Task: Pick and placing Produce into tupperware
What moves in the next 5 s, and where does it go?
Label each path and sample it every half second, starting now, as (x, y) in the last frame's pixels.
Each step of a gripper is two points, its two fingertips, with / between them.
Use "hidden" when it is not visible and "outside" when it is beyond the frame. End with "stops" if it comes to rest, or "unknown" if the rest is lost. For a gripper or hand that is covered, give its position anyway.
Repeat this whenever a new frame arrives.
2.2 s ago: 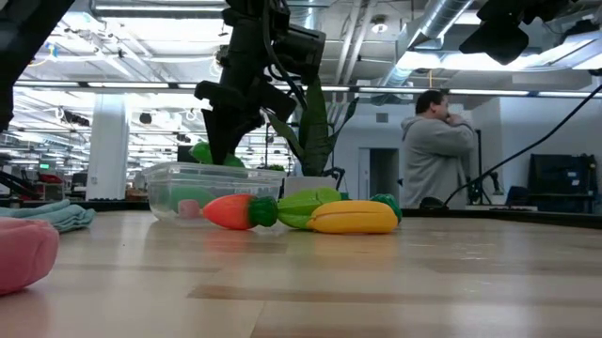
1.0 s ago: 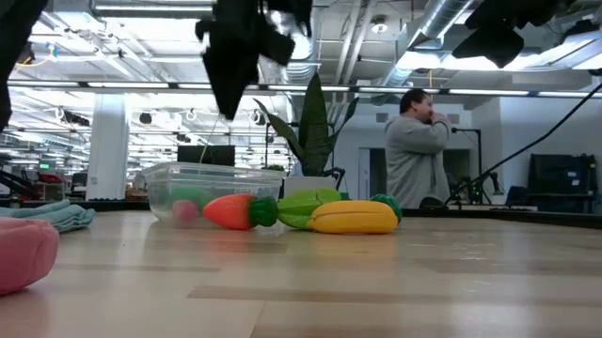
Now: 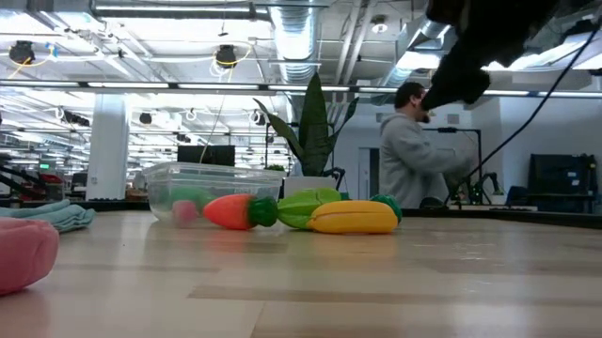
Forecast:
yellow toy banana bunch: (353, 217) (353, 217) (353, 217) (353, 217) (353, 217) (354, 217) (354, 217) (356, 217) (357, 216) (324, 177) (290, 135)
robot's left gripper: outside (142, 16)/outside (133, 31)/(122, 5) (135, 28)/(125, 2) (137, 28)/(127, 3) (138, 28)/(129, 4) stops
robot's right gripper: (432, 86)/(422, 107) (393, 129)/(386, 146) (366, 169)/(362, 180) (350, 171)/(346, 179) (362, 210)/(356, 212) (372, 227)/(365, 228) (372, 228)/(367, 228) (372, 227)/(367, 228) (381, 224)/(373, 227) (346, 189)/(340, 194) (303, 137)/(300, 147)

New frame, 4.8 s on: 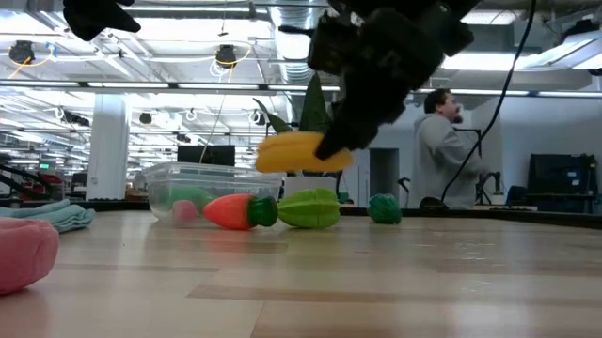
yellow toy banana bunch: (304, 153) (273, 115) (258, 100) (250, 86) (243, 81) (234, 111) (226, 141) (218, 164) (211, 185) (203, 207) (203, 207)
robot's left gripper: (139, 29)/(132, 5) (139, 30)/(132, 6) (138, 32)/(130, 10) (140, 33)/(134, 11) (141, 33)/(136, 12) (142, 32)/(136, 11) (143, 33)/(139, 13) stops
robot's right gripper: (321, 157)/(316, 166) (282, 118)/(282, 129) (262, 102)/(265, 112) (247, 85)/(253, 95) (237, 81)/(243, 91) (218, 122)/(227, 132) (222, 151)/(231, 160) (221, 154)/(232, 163) (220, 140)/(232, 152) (273, 80)/(275, 96) (369, 62)/(363, 80)

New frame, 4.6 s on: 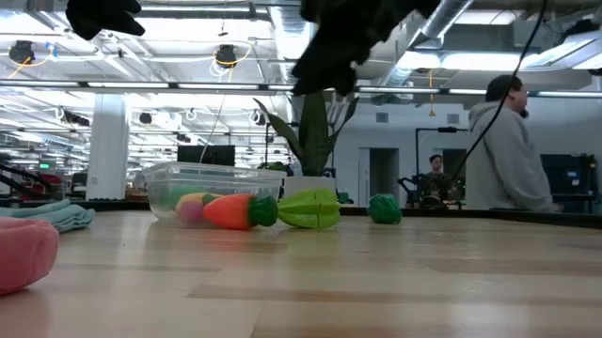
robot's left gripper: (144, 33)/(140, 13) (144, 30)/(138, 10) (113, 29)/outside (111, 85)/(71, 29) outside (57, 188)/outside (79, 190)/outside (89, 219)/outside (76, 228)/outside (104, 227)/outside (90, 237)/outside
robot's right gripper: (294, 77)/(294, 93) (386, 58)/(380, 77) (478, 47)/(471, 67) (576, 57)/(555, 77) (596, 50)/(571, 70) (595, 49)/(573, 69) (582, 50)/(563, 68) stops

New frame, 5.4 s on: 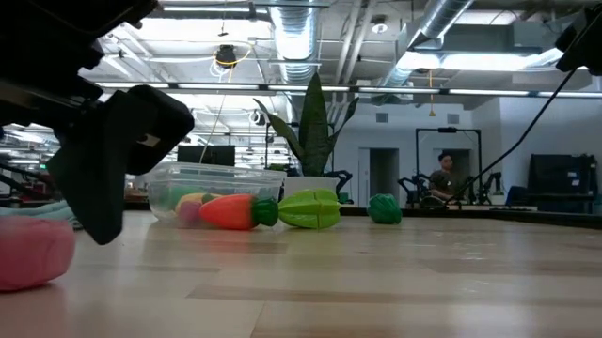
pink toy fruit: (26, 253) (28, 252) (62, 247) (93, 243) (134, 221) (193, 171) (224, 124) (241, 80) (202, 64) (183, 97) (188, 117)
robot's left gripper: (109, 237)/outside (106, 247)/outside (135, 245)/(35, 252) (145, 246)/(77, 249) (140, 245)/(100, 245) (272, 150)/(262, 133) (286, 143)/(282, 137) (250, 79)/(248, 76) (203, 68)/(204, 66) (187, 96)/(188, 94) (188, 115)/(189, 114)
robot's right gripper: (580, 51)/(563, 67) (575, 52)/(560, 67) (575, 52)/(560, 67) (575, 52)/(560, 68) (575, 53)/(560, 68) (575, 52)/(560, 67) (576, 44)/(560, 61) (572, 39)/(556, 57) (571, 42)/(555, 61) (506, 35)/(501, 53) (429, 42)/(434, 57)

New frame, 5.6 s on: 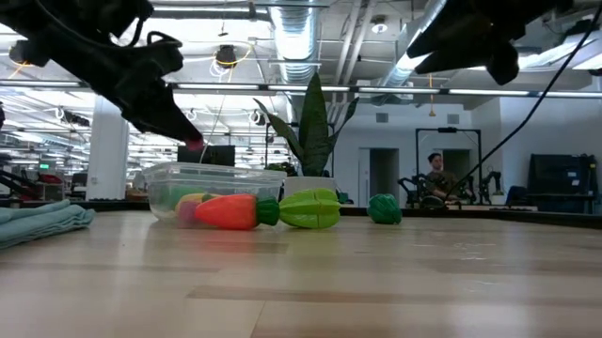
pink toy fruit: (195, 142) (196, 145) (196, 149) (197, 149) (197, 149) (197, 149) (197, 149) (197, 149) (197, 149) (197, 149) (187, 185)
robot's left gripper: (199, 141)/(201, 139) (202, 148)/(203, 144) (202, 150)/(203, 146) stops
robot's right gripper: (408, 58)/(415, 70) (403, 65)/(410, 76) (401, 69)/(408, 81) (400, 71)/(407, 82) (439, 92)/(441, 107) outside outside outside outside outside outside

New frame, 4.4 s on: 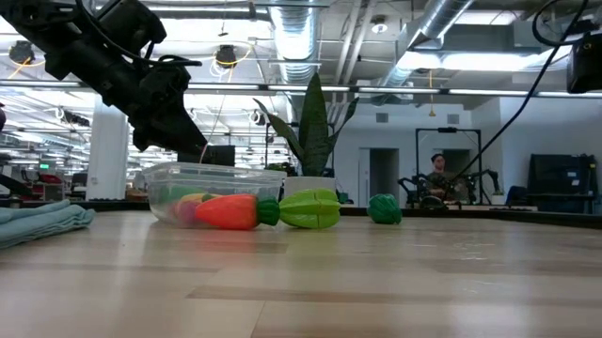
pink toy fruit: (197, 149) (190, 173) (181, 208) stops
red toy fruit with stem: hidden hidden hidden hidden hidden hidden hidden hidden hidden (557, 205) (472, 172)
robot's right gripper: outside outside outside outside outside outside outside outside outside (572, 203)/(563, 213) (444, 157)/(444, 173)

